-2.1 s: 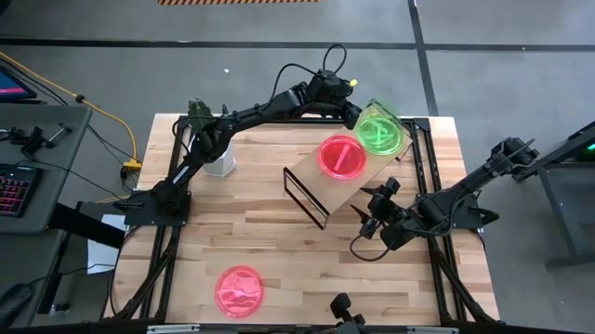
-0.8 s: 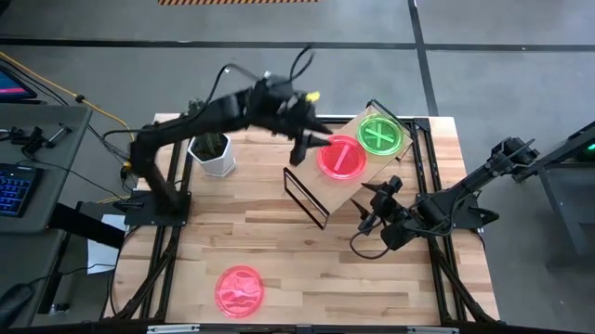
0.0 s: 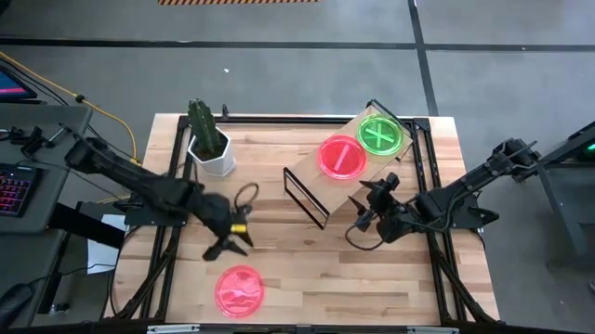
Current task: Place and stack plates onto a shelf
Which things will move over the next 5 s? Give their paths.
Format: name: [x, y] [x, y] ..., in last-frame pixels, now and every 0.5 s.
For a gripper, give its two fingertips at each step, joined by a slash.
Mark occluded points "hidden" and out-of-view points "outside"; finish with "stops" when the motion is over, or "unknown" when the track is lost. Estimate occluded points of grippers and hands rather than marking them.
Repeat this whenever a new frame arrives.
translucent pink plate: [239, 291] [239, 291] [239, 291] [239, 291] [252, 272] [275, 236] [316, 151] [328, 141] [332, 151] [337, 161] [337, 168]
translucent pink plate: [341, 157] [341, 157] [341, 157] [341, 157] [341, 157] [341, 157] [341, 157] [340, 161] [339, 166] [337, 171] [337, 173]
robot's left gripper: [253, 246]/[248, 254] [260, 276]/[255, 283] [263, 270]/[258, 277] [258, 273]/[253, 280] [254, 271]/[254, 271] [277, 211]/[277, 211] [305, 115]/[305, 115] [328, 110]/[328, 110] [327, 120]/[328, 120] [328, 137]/[328, 137] [331, 143]/[331, 145]
robot's right gripper: [348, 196]/[359, 182] [348, 199]/[357, 186] [348, 200]/[357, 186] [348, 200]/[357, 186] [348, 200]/[357, 186] [348, 202]/[357, 188] [348, 204]/[357, 190] stops

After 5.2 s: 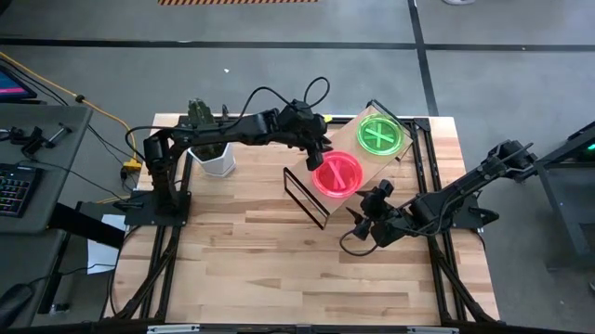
robot's left gripper: [331, 143]/[332, 148] [315, 128]/[317, 137] [273, 158]/[273, 169] [247, 176]/[245, 186] [244, 200]/[244, 200] [240, 208]/[240, 208] [240, 206]/[240, 206] [241, 205]/[241, 205] [241, 206]/[241, 206] [241, 206]/[241, 206] [236, 204]/[236, 204]
robot's right gripper: [346, 207]/[355, 193] [346, 208]/[354, 193] [346, 212]/[354, 195] [344, 186]/[349, 176] [361, 182]/[361, 182] [372, 185]/[372, 185] [378, 196]/[378, 196] [380, 195]/[380, 195] [372, 201]/[372, 201] stops

